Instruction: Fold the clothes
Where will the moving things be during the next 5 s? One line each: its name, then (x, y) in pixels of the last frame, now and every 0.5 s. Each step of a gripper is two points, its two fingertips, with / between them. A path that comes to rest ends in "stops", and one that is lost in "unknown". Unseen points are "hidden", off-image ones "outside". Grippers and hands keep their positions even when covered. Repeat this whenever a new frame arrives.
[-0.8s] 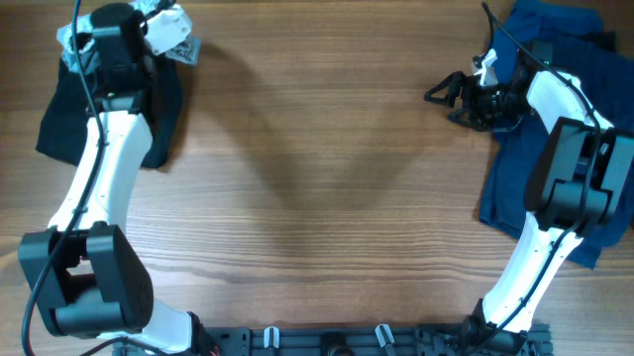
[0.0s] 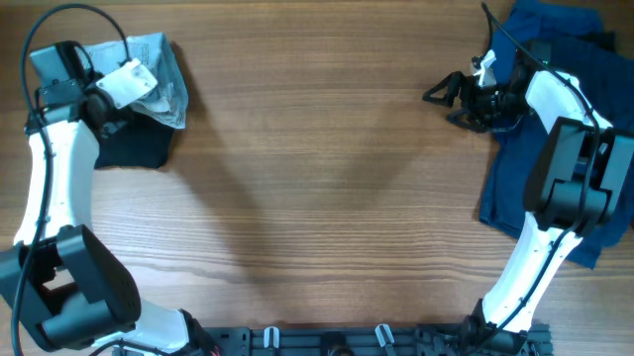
light blue denim shorts: (117, 81) (121, 93) (123, 101) (123, 101) (115, 108) (102, 120) stops
folded black garment: (112, 109) (112, 109) (112, 109) (112, 109) (105, 114) (94, 121) stops
robot's left gripper: (102, 87)/(116, 103) (33, 98)/(91, 91) (129, 156)/(163, 125) (122, 157)/(135, 117) (103, 149)/(103, 149) (42, 181)/(62, 139) (36, 114)/(61, 89) (67, 153)/(98, 126) (39, 124)/(78, 92) (74, 126)/(111, 89) (80, 127)/(115, 90)
robot's right gripper: (425, 98)/(446, 117) (425, 98)/(446, 117) (425, 98)/(446, 118) (425, 98)/(447, 118) (424, 98)/(447, 118) (424, 98)/(447, 118) (424, 97)/(446, 117) (424, 97)/(447, 117) (429, 84)/(452, 103) (457, 55)/(508, 56) (490, 76)/(536, 111)

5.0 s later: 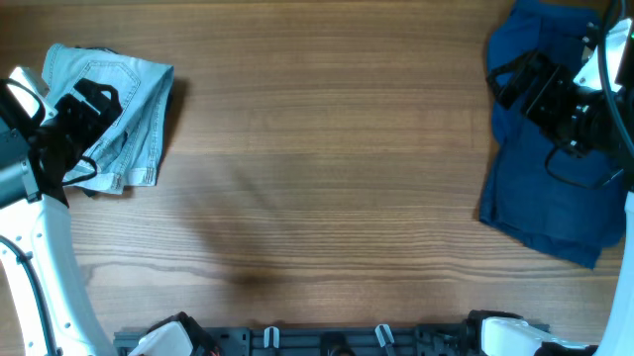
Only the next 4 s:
robot's left gripper: (80, 127)/(115, 90) (80, 127)/(115, 90) (80, 127)/(115, 90) (80, 127)/(115, 90) (80, 127)/(115, 90) (156, 128)/(204, 116) (182, 192)/(225, 189) (173, 191)/(218, 189) (173, 191)/(218, 189)
robot's right gripper: (490, 76)/(536, 111) (491, 81)/(559, 74) (445, 179)/(498, 170) (445, 186)/(497, 177) stops

